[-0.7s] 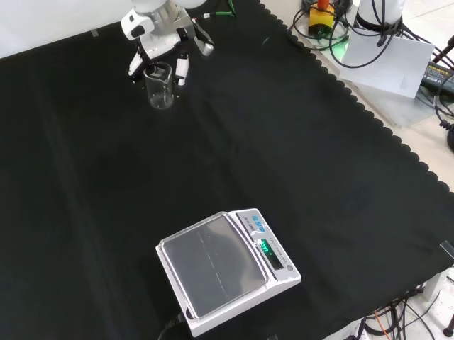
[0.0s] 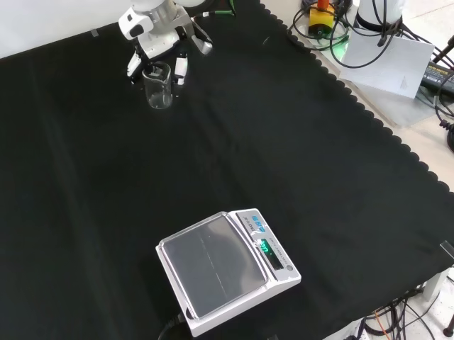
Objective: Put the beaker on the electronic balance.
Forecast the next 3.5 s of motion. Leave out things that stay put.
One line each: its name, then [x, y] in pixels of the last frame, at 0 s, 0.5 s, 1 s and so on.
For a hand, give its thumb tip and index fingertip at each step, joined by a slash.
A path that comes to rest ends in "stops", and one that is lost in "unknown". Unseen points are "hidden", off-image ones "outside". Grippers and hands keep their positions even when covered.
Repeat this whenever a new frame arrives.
clear glass beaker: [157, 86] [163, 114] [169, 143] [182, 177] [200, 211] [209, 230] [214, 233] [218, 236]
white five-fingered robot hand: [176, 93]/[140, 84] [183, 120]/[145, 116] [190, 148]/[150, 148] [205, 181]/[163, 186] [222, 211]/[181, 224] [233, 225]/[186, 243] [242, 227]/[182, 250] [251, 229]/[178, 257]

